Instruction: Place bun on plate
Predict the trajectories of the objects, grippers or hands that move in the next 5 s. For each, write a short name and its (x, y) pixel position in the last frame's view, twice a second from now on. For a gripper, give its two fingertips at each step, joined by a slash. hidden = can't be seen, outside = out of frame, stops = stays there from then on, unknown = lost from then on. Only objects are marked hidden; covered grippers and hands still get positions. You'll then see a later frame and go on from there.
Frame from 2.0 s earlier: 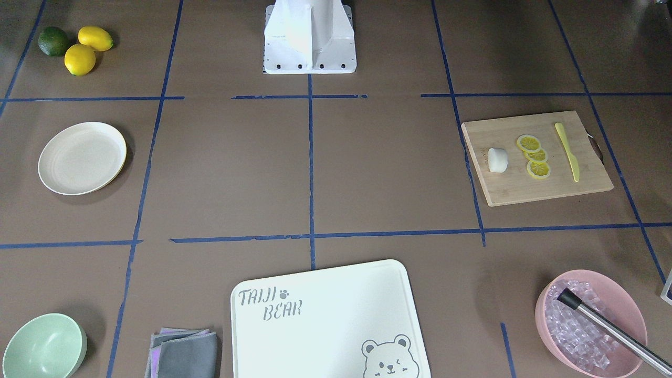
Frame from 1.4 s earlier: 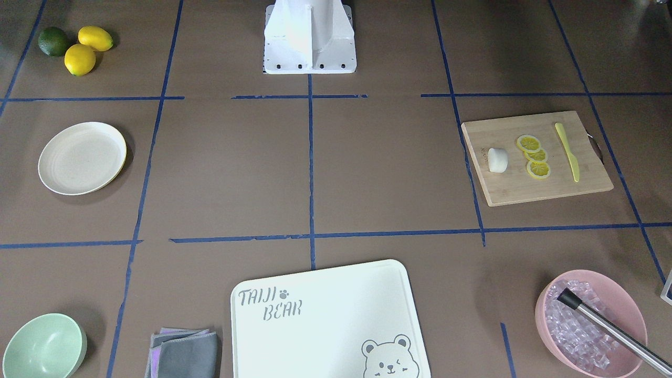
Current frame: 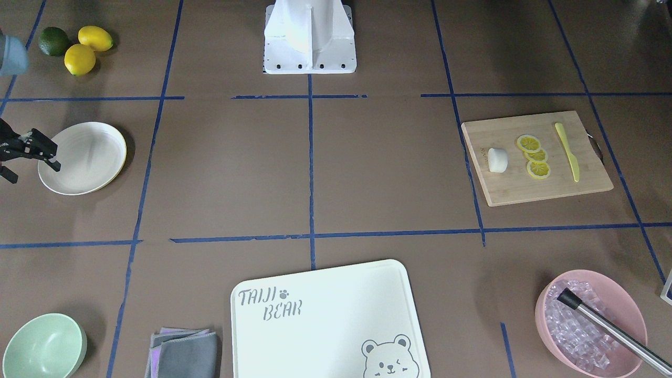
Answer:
round cream plate: (82, 159) (82, 159) (84, 158) (92, 156) (146, 155) (230, 154) (292, 156) (317, 159) stops
robot's right gripper: (60, 173)/(22, 184) (56, 169)/(19, 178) (45, 170)/(36, 172) (48, 168)/(45, 169) (84, 156)/(83, 156) (183, 165)/(181, 166) (267, 164)/(265, 164) (280, 166)/(279, 166) (278, 171)/(260, 175) (222, 171)/(180, 180) (88, 164)/(33, 177)

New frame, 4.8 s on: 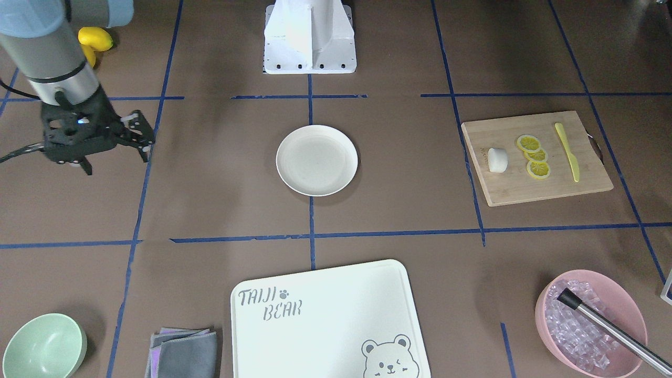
small white bun: (498, 160) (498, 160) (498, 160) (498, 160) (498, 160) (498, 160) (499, 161) (501, 163) (498, 162) (430, 162) (360, 159)
robot's left gripper: outside outside outside outside/(643, 156) (570, 172)/(535, 162) (526, 171)/(492, 165) (519, 169)/(485, 164) (506, 169)/(490, 167) (496, 163)/(490, 162) (440, 164)/(435, 164) (352, 164)/(347, 164)
robot's right gripper: (147, 162)/(97, 173) outside outside outside stops

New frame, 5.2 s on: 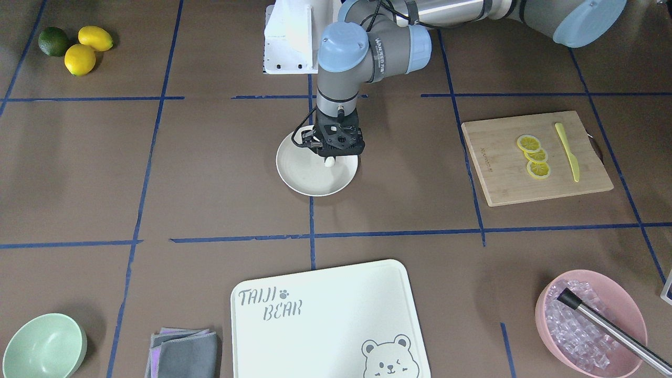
small white bun: (330, 156) (324, 154) (319, 152) (314, 149) stops
robot's left gripper: (332, 161)/(327, 162) (313, 156)/(308, 156) (318, 156)/(305, 157) (328, 155)/(297, 155) (353, 149)/(316, 150) (429, 149)/(390, 146) (517, 143)/(478, 145) (629, 130)/(590, 128) outside outside outside

